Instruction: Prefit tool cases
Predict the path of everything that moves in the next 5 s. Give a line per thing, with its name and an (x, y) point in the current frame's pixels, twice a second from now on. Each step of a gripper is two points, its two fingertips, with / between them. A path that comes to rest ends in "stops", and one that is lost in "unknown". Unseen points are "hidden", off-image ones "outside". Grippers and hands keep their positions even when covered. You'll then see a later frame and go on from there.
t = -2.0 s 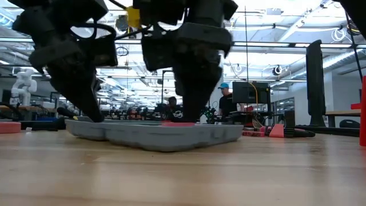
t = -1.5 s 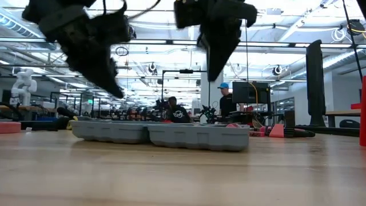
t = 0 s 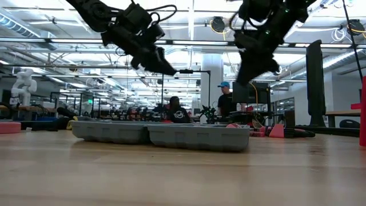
grey plastic tool case: (161, 136) (161, 136) (161, 136) (161, 136) (161, 136) (170, 136) (189, 137) (197, 138) (197, 136) (212, 135) (240, 139)
pink and black pliers: (284, 132) (284, 132) (282, 132) (274, 130) (268, 101) (280, 73) (306, 84) (338, 141) (329, 131) (330, 124) (354, 149)
robot's left gripper: (175, 72)/(172, 74) (175, 75)/(172, 77) (175, 96)/(172, 97) (172, 102)/(169, 104) (139, 122)/(135, 123) (116, 129)/(111, 128) (123, 128)/(118, 125) (110, 129)/(104, 126) (110, 129)/(106, 128) (123, 124)/(122, 122) (129, 121)/(126, 119)
robot's right gripper: (236, 82)/(240, 85) (272, 108)/(277, 108) (279, 128)/(282, 126) (282, 140)/(283, 139) (270, 102)/(271, 103) (289, 89)/(290, 91) (273, 93)/(272, 97) (338, 168)/(334, 169) (298, 165)/(296, 165) (259, 65)/(259, 66) (250, 62)/(250, 62)

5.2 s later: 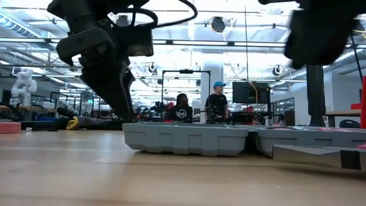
grey plastic tool case: (252, 141) (252, 141) (252, 141) (252, 141) (252, 141) (251, 141) (252, 144) (267, 155) (259, 156) (252, 157) (250, 157)
pink and black pliers: (363, 158) (363, 158) (363, 158) (364, 161) (346, 53) (339, 46) (294, 71) (276, 78) (256, 100) (236, 122) (233, 122)
robot's left gripper: (132, 118)/(128, 117) (151, 54)/(150, 51) (152, 42)/(152, 39) (151, 41)/(153, 41) (179, 49)/(171, 56) (191, 107)/(184, 114) (168, 126)/(162, 131) (152, 132)/(144, 135) (162, 123)/(159, 128) (162, 123)/(159, 128) (163, 121)/(161, 126)
robot's right gripper: (294, 64)/(294, 64) outside outside outside outside outside (260, 74)/(265, 77) (249, 62)/(255, 67) (222, 103)/(230, 108) (197, 94)/(229, 112) (278, 90)/(283, 93)

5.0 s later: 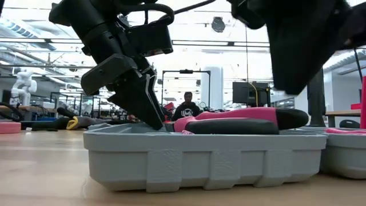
grey plastic tool case: (250, 157) (238, 155) (227, 154) (215, 153) (203, 147) (191, 140) (181, 134) stops
pink and black pliers: (234, 122) (208, 130) (195, 131) (183, 132) (172, 130) (161, 127) (152, 125) stops
robot's left gripper: (163, 121)/(161, 126) (163, 121)/(161, 125) (165, 118)/(165, 123) (166, 117)/(166, 122) (172, 110)/(173, 114) (180, 68)/(181, 68) (178, 63)/(180, 66) (160, 18)/(164, 18) (162, 41)/(161, 41) (171, 56)/(170, 56) (183, 58)/(184, 60)
robot's right gripper: (280, 87)/(287, 90) (241, 103)/(242, 103) (254, 66)/(254, 66) (185, 129)/(185, 129) (340, 65)/(340, 65) (329, 184)/(329, 184) (229, 143)/(229, 143) (245, 47)/(245, 47) (254, 52)/(254, 52) (235, 42)/(235, 42) (232, 51)/(232, 51)

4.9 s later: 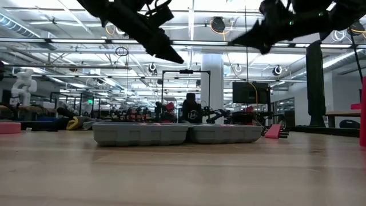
pink screwdriver bit holder: hidden hidden hidden hidden hidden hidden hidden hidden (245, 117) (226, 102) (204, 113)
robot's left gripper: (180, 58)/(182, 60) (185, 67)/(187, 70) (185, 76)/(186, 80) (180, 83)/(181, 85) (181, 84)/(182, 86) (183, 82)/(185, 83) (183, 82)/(185, 83) (183, 81)/(185, 82) (182, 80)/(184, 81) (180, 69)/(182, 73) (174, 72)/(174, 77)
robot's right gripper: (230, 41)/(230, 41) (235, 62)/(237, 64) (233, 59)/(235, 62) (239, 74)/(241, 75) (245, 111)/(247, 111) (242, 124)/(246, 125) (241, 132)/(246, 132) (246, 147)/(248, 147) (237, 116)/(238, 116) (219, 102)/(222, 103) (198, 112)/(201, 113)

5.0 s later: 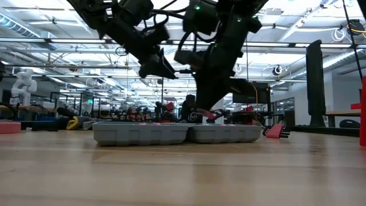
grey plastic tool case: (178, 134) (178, 134) (178, 134) (178, 134) (178, 134) (181, 134) (186, 134) (191, 133) (192, 133) (204, 133) (204, 133)
pink and black pliers: (152, 125) (152, 125) (152, 125) (152, 125) (152, 125) (154, 125) (159, 125) (163, 125) (165, 125) (174, 125) (174, 125)
pink screwdriver bit holder: (204, 113) (206, 121) (209, 121) (208, 123) (207, 124) hidden hidden hidden hidden (220, 124) (220, 124)
robot's left gripper: (174, 72)/(174, 77) (167, 82)/(164, 86) (164, 86)/(162, 88) (164, 87)/(161, 89) (164, 87)/(162, 89) (165, 86)/(162, 87) (164, 92)/(159, 92) (164, 92)/(159, 93) (165, 89)/(159, 89) (166, 97)/(159, 96) (163, 128)/(162, 128)
robot's right gripper: (198, 112)/(201, 113) (199, 120)/(201, 120) (202, 120)/(205, 121) (201, 120)/(206, 121) (197, 120)/(206, 120) (197, 118)/(198, 118) (195, 127)/(195, 127) (205, 124)/(205, 124) (209, 121)/(209, 121) (213, 112)/(213, 112) (218, 112)/(218, 112)

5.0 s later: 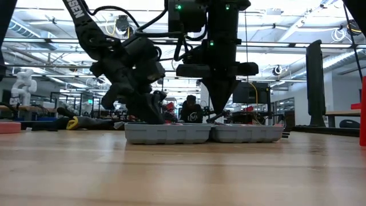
pink screwdriver bit holder: (220, 124) (224, 125) (227, 124) (228, 124) stops
robot's left gripper: (163, 128)/(162, 128) (155, 143)/(155, 143) stops
robot's right gripper: (218, 112)/(218, 112) (215, 115)/(215, 115) (228, 123)/(228, 123) (217, 120)/(217, 120) (211, 119)/(211, 119) (227, 121)/(227, 121) (218, 123)/(218, 123) (217, 124)/(217, 124) (220, 106)/(220, 106) (235, 122)/(235, 122) (226, 115)/(226, 115)

